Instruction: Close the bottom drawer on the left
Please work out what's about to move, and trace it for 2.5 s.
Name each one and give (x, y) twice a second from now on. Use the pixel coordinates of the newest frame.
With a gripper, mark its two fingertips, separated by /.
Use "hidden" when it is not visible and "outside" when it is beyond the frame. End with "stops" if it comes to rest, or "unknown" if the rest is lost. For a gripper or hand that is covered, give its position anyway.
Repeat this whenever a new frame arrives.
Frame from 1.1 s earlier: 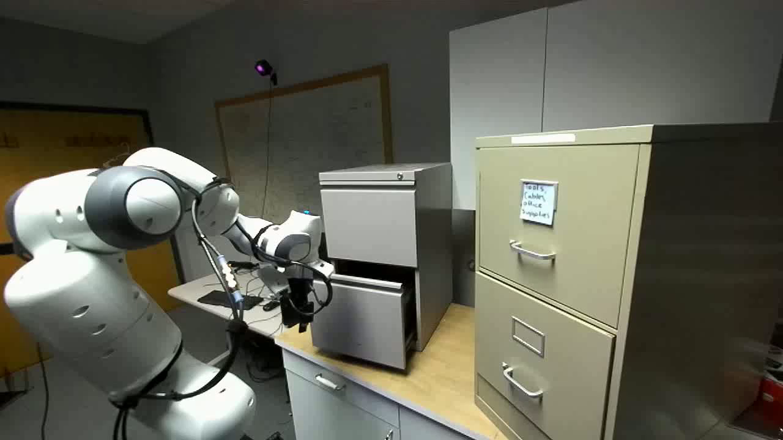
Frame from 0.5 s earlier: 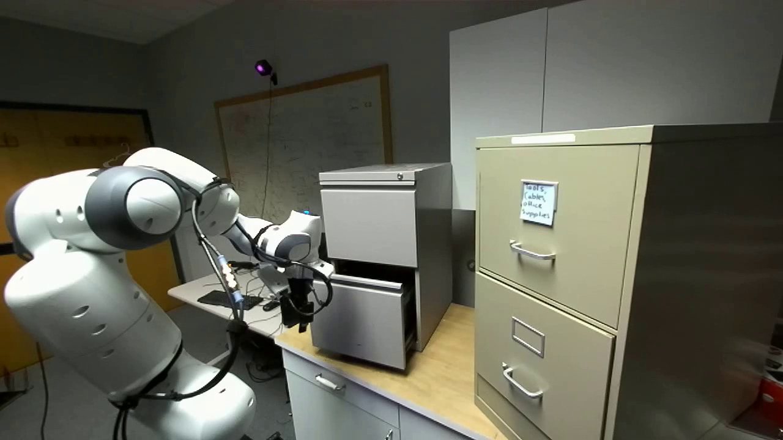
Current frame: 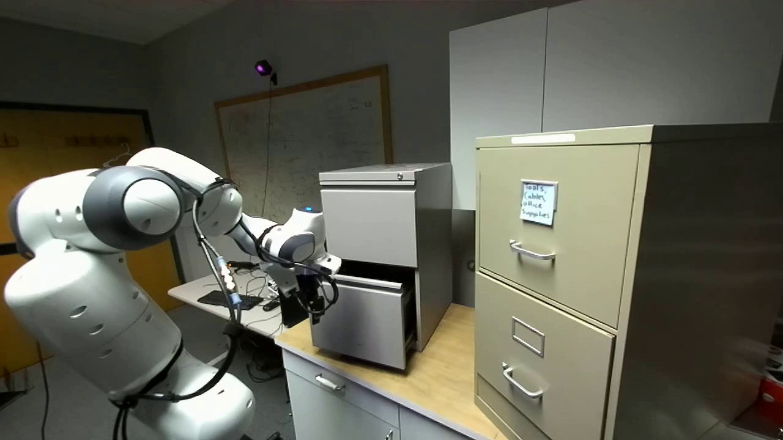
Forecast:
gray metal cabinet drawer: (362, 318) (362, 318) (362, 318) (366, 313) (372, 307) (374, 304)
gripper: (315, 322)/(303, 307) (342, 308)/(338, 300) (357, 295)/(357, 294) (360, 281)/(360, 280) (368, 274)/(368, 273) (374, 270)/(374, 269)

